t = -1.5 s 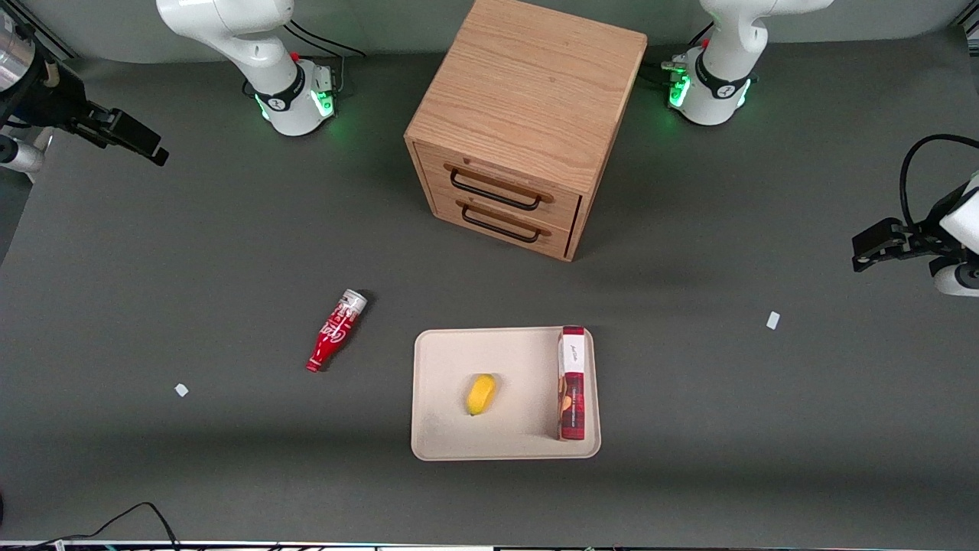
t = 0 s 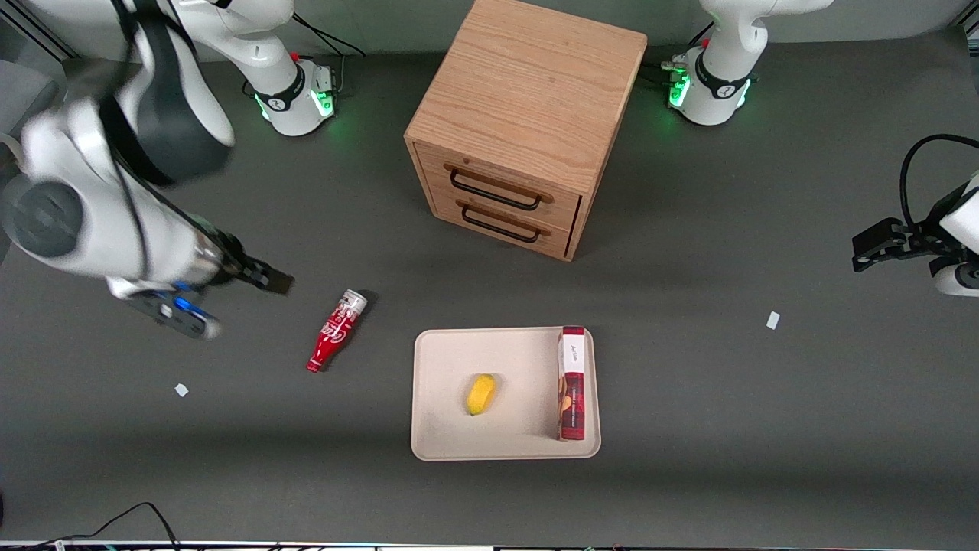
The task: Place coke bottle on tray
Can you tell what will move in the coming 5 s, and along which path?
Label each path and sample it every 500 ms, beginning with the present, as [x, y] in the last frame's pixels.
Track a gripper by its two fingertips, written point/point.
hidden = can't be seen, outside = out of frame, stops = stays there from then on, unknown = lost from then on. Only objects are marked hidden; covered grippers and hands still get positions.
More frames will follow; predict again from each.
red coke bottle: [337, 329] [337, 329] [337, 329] [329, 329] [299, 330] [382, 363] [427, 383] [436, 388] stops
gripper: [243, 259]/[289, 282] [315, 315]/[348, 339] [330, 318]/[356, 337] [334, 323]/[353, 335] [273, 315]/[301, 324] [364, 349]/[392, 351] [426, 378]/[448, 381] [429, 381]/[451, 385] [416, 385]/[454, 389] [416, 387]/[453, 391] [362, 371]/[408, 376]

